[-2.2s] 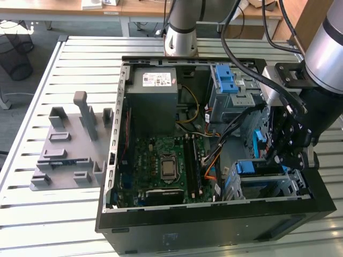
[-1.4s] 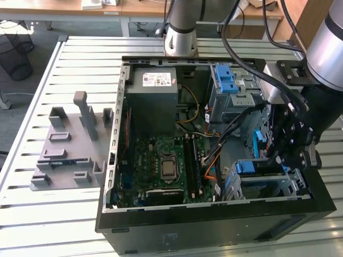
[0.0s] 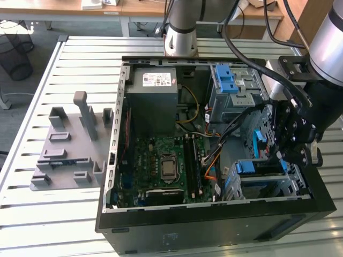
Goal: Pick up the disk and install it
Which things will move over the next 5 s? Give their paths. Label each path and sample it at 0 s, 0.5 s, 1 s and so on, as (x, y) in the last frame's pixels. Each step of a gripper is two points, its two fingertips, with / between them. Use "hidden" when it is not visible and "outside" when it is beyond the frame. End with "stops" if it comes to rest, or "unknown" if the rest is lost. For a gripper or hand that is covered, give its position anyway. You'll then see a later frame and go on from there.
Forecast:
black robot gripper: (269, 163)/(267, 158) (269, 163)/(267, 158) (268, 163)/(267, 158) (267, 162)/(266, 158) (266, 162)/(264, 158) (265, 163)/(264, 158) (266, 161)/(264, 156) (265, 159)/(264, 155) (264, 159)/(262, 155) (263, 157)/(261, 153) (264, 155)/(262, 150)

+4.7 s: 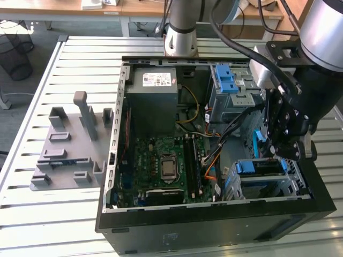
black robot gripper: (263, 157)/(261, 153) (263, 154)/(262, 149) (263, 151)/(261, 147) (262, 150)/(260, 146) (261, 149)/(260, 145) (260, 148)/(259, 144) (260, 148)/(258, 143) (260, 148)/(259, 143) (261, 150)/(259, 144) (260, 152)/(258, 146) (260, 153)/(258, 147)

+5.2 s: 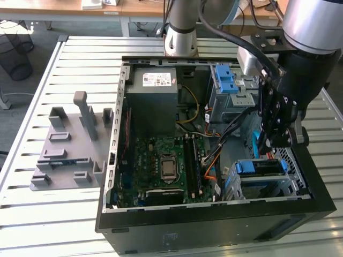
black robot gripper: (260, 154)/(258, 147) (261, 155)/(259, 149) (262, 156)/(260, 150) (261, 157)/(259, 150) (261, 158)/(259, 151) (261, 160)/(258, 154) (260, 162)/(258, 155) stops

